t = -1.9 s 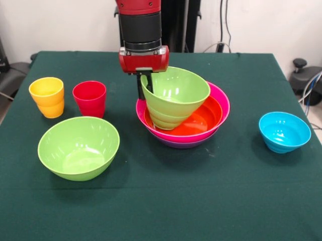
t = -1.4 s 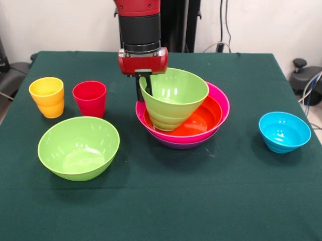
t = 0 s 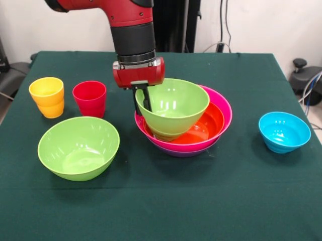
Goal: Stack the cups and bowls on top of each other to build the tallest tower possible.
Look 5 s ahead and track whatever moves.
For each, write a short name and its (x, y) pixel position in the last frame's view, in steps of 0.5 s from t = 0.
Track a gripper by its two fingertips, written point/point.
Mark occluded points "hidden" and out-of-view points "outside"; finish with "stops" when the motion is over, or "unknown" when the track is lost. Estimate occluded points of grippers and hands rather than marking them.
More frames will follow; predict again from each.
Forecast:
large green bowl: (173, 106) (172, 110) (174, 111) (174, 111) (174, 111) (172, 110) (172, 112) (173, 113) (169, 108) (163, 100) (162, 98)
orange bowl: (184, 121) (185, 127) (186, 128) (186, 128) (186, 128) (182, 126) (182, 125) (183, 126) (179, 128) (173, 128) (173, 128)
pink bowl: (183, 117) (184, 123) (185, 125) (185, 125) (185, 125) (182, 123) (181, 123) (182, 124) (178, 127) (172, 126) (172, 126)
purple bowl: (183, 131) (184, 137) (185, 138) (185, 138) (185, 138) (182, 137) (182, 136) (182, 137) (178, 139) (172, 138) (172, 138)
robot gripper: (140, 115)/(149, 113) (139, 119)/(149, 117) (141, 121)/(151, 119) (141, 121)/(151, 119) (142, 121)/(152, 119) (141, 123)/(164, 121) (143, 127)/(169, 125) (144, 128)/(170, 126) (143, 113)/(169, 111) (139, 91)/(165, 89) (133, 81)/(157, 79)

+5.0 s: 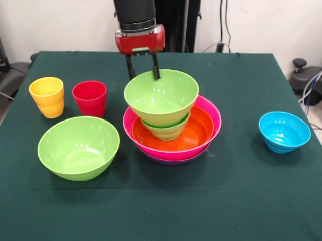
robot gripper: (133, 81)/(157, 79) (131, 79)/(155, 78) (130, 66)/(154, 64) (129, 40)/(154, 38) (121, 49)/(145, 47) (106, 62)/(129, 60) (84, 62)/(105, 61) (82, 65)/(103, 64) (96, 73)/(117, 70) (85, 71)/(105, 69) (77, 74)/(98, 72)

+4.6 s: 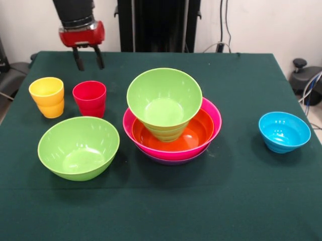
robot gripper: (81, 70)/(102, 69) (76, 74)/(97, 73) (79, 88)/(99, 85) (79, 93)/(100, 91) (71, 81)/(93, 79) (59, 58)/(81, 57) (57, 52)/(80, 51) (58, 60)/(82, 58) (59, 82)/(82, 80) (55, 89)/(77, 87) (55, 86)/(77, 84)

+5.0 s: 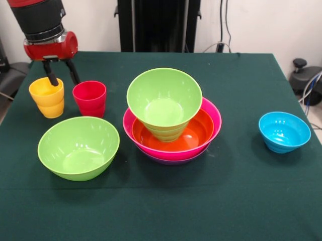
yellow cup: (48, 97) (48, 97) (48, 97) (47, 97) (46, 98) (46, 98) (41, 98) (34, 98) (34, 89) (37, 60) (37, 43)
robot gripper: (55, 86)/(77, 84) (55, 86)/(77, 84) (50, 87)/(70, 86) (49, 94)/(69, 92) (51, 103)/(72, 101) (52, 104)/(72, 102) (54, 104)/(63, 103) (49, 105)/(55, 104) (49, 96)/(55, 95) (51, 67)/(57, 66) (53, 51)/(59, 50)

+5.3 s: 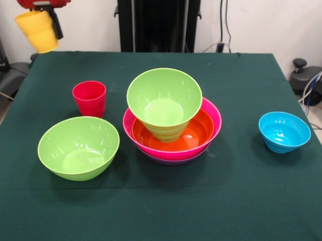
yellow cup: (38, 31) (56, 28) (75, 28) (85, 29) (103, 36) (133, 42) (139, 42) (137, 41) (143, 48) (150, 67) (148, 77)
robot gripper: (54, 39)/(60, 38) (73, 36)/(79, 35) (92, 36)/(98, 35) (102, 37)/(108, 36) (119, 44)/(125, 43) (147, 51)/(154, 50) (153, 51)/(160, 50) (151, 50)/(157, 49) (157, 56)/(164, 56) (164, 75)/(171, 74) (162, 85)/(169, 85)

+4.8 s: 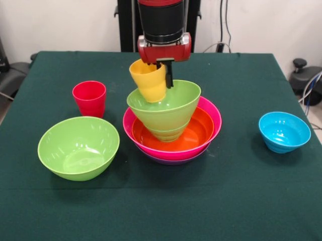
yellow cup: (149, 80) (146, 74) (147, 59) (162, 48) (160, 49) (153, 83) (152, 100) stops
robot gripper: (163, 88)/(170, 88) (161, 83)/(168, 82) (163, 69)/(170, 68) (178, 58)/(186, 58) (171, 55)/(187, 55) (163, 55)/(189, 55) (158, 55)/(186, 55) (135, 51)/(164, 50) (67, 39)/(94, 41) (47, 52)/(72, 54) (59, 62)/(84, 63)

